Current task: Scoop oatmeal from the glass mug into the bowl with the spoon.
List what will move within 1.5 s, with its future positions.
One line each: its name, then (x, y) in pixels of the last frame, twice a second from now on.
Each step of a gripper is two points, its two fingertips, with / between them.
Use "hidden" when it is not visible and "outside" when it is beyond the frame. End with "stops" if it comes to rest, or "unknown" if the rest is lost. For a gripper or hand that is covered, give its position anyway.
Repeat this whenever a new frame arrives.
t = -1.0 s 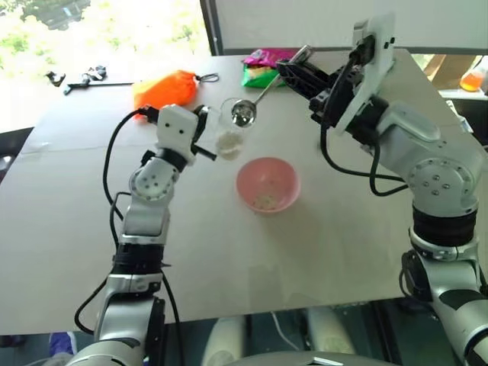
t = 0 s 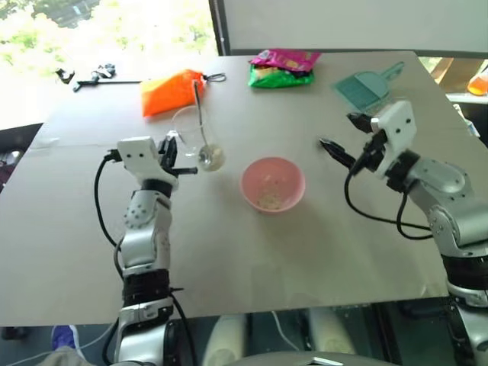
glass mug: (197, 140) (195, 150) (196, 153) (203, 151)
metal spoon: (204, 136) (200, 146) (203, 148) (210, 147)
left gripper: (168, 136)/(174, 136) (165, 146)/(171, 147) (146, 155)/(177, 153) (161, 176)/(196, 181)
right gripper: (319, 140)/(347, 115) (333, 159)/(360, 138) (335, 167)/(362, 146) (353, 193)/(377, 170)

